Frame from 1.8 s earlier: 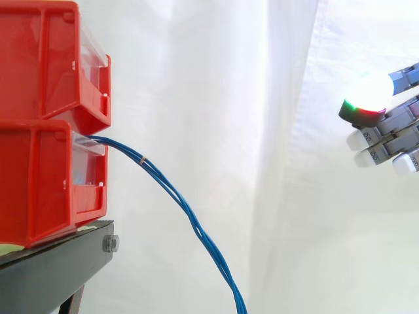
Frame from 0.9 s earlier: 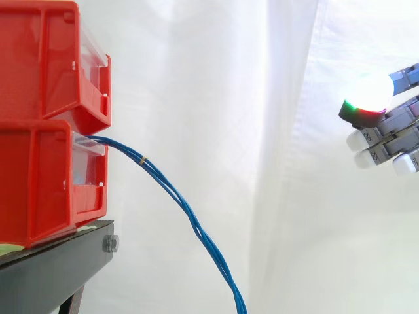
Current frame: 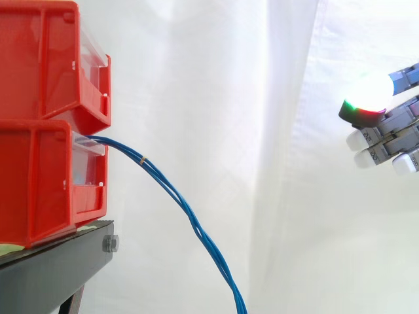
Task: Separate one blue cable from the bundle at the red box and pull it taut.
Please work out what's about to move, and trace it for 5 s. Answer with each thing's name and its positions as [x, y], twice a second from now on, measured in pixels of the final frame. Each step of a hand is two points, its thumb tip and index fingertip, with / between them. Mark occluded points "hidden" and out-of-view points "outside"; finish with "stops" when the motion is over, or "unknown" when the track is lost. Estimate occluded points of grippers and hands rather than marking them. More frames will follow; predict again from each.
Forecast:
five-fingered robot hand: [418, 13]/[364, 90] [418, 13]/[364, 90] [418, 13]/[364, 90] [418, 13]/[364, 90] [416, 16]/[350, 95] [402, 32]/[316, 110] [357, 77]/[275, 147] [304, 139]/[225, 206] [250, 201]/[174, 265] [228, 198]/[153, 265] [219, 175]/[148, 237]

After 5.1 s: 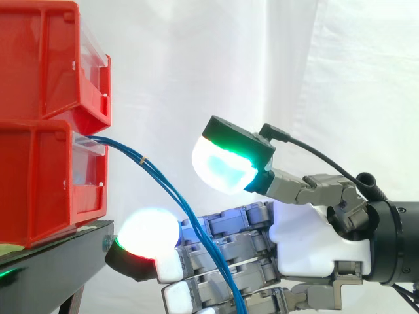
blue cable: [189, 208] [188, 208] [187, 207] [185, 207] [184, 206] [191, 202] [201, 197] [210, 193] [211, 194] [228, 184] [241, 163]
blue cable: [187, 208] [187, 208] [187, 207] [188, 206] [188, 204] [197, 199] [209, 194] [222, 188] [225, 185] [245, 177] [249, 166]
pair of blue cables: [187, 208] [188, 208] [189, 207] [192, 205] [194, 204] [204, 199] [217, 192] [229, 186] [232, 185] [250, 174] [254, 167]
five-fingered robot hand: [217, 170]/[147, 230] [216, 168]/[148, 220] [216, 166]/[150, 214] [216, 165]/[153, 209] [216, 164]/[156, 204] [213, 157]/[159, 195] [210, 149]/[161, 186] [207, 141]/[163, 177] [209, 139]/[159, 179] [212, 120]/[159, 163] [208, 116]/[158, 151]

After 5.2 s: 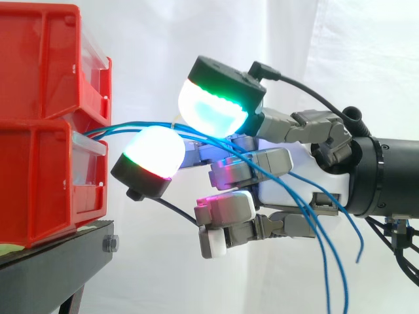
blue cable: [245, 154] [245, 156] [246, 161] [244, 165] [240, 169] [240, 167] [243, 165] [247, 164] [250, 162] [248, 163] [245, 165]
blue cable: [249, 161] [250, 154] [246, 157] [243, 162] [241, 165] [245, 167] [250, 162] [251, 158] [251, 156] [250, 158] [249, 161]
pair of blue cables: [254, 165] [257, 155] [239, 164] [228, 173] [231, 175] [213, 171] [189, 177] [179, 180] [173, 182] [163, 184] [156, 187]
five-fingered robot hand: [206, 116]/[157, 148] [204, 102]/[162, 144] [201, 117]/[167, 151] [202, 130]/[171, 157] [201, 132]/[174, 161] [216, 145]/[177, 153] [206, 110]/[180, 147] [201, 98]/[181, 145] [198, 95]/[182, 144] [206, 104]/[182, 145] [212, 114]/[181, 147]

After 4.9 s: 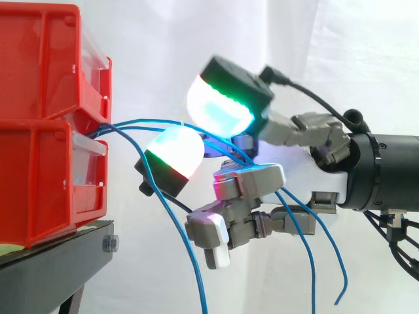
blue cable: [245, 165] [241, 168] [239, 169] [241, 168] [240, 169] [240, 171] [239, 171] [243, 170] [247, 165] [244, 168] [240, 173]
blue cable: [250, 160] [243, 162] [248, 166] [248, 166] [242, 170] [236, 172] [232, 174] [226, 174] [215, 176] [189, 184] [190, 187]
pair of blue cables: [155, 187] [162, 188] [157, 188] [161, 190] [163, 192] [161, 191] [150, 194] [133, 205] [130, 211] [124, 218] [121, 218]
five-fingered robot hand: [213, 114]/[181, 147] [205, 117]/[181, 147] [214, 133]/[180, 148] [200, 116]/[183, 150] [206, 123]/[182, 154] [201, 113]/[184, 155] [210, 127]/[184, 156] [221, 122]/[181, 151] [225, 135]/[187, 151] [250, 164]/[195, 164] [251, 150]/[192, 175]

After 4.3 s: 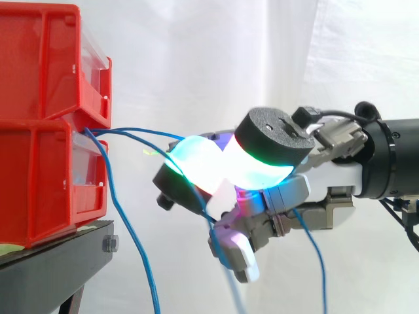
blue cable: [246, 166] [242, 171] [237, 177] [232, 183] [255, 137] [266, 139] [259, 162] [259, 159] [260, 157] [261, 155] [262, 154]
blue cable: [189, 183] [190, 186] [191, 189] [192, 192] [228, 179] [199, 190] [194, 190] stops
pair of blue cables: [124, 218] [122, 218] [120, 218] [118, 218] [111, 219] [119, 218] [122, 218] stops
five-fingered robot hand: [250, 170]/[196, 159] [251, 156]/[193, 171] [251, 141]/[190, 182] [252, 127]/[187, 194] [259, 90]/[187, 142] [255, 78]/[202, 156] [240, 124]/[208, 181] [235, 127]/[205, 172] [231, 131]/[203, 163] [228, 134]/[201, 155] [227, 131]/[202, 154]

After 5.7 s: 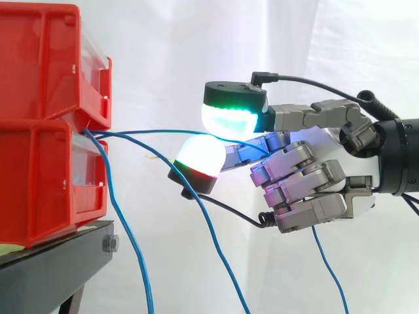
blue cable: [264, 151] [264, 147] [265, 149] [265, 146] [268, 150] [263, 151] [257, 145] [252, 148] [244, 152] [240, 150] [256, 148]
five-fingered robot hand: [225, 127]/[203, 151] [226, 104]/[205, 150] [228, 122]/[206, 149] [224, 105]/[207, 148] [226, 128]/[205, 151] [229, 130]/[202, 151] [230, 127]/[201, 145] [230, 125]/[201, 141] [234, 130]/[205, 147] [234, 129]/[206, 147] [234, 113]/[212, 145]

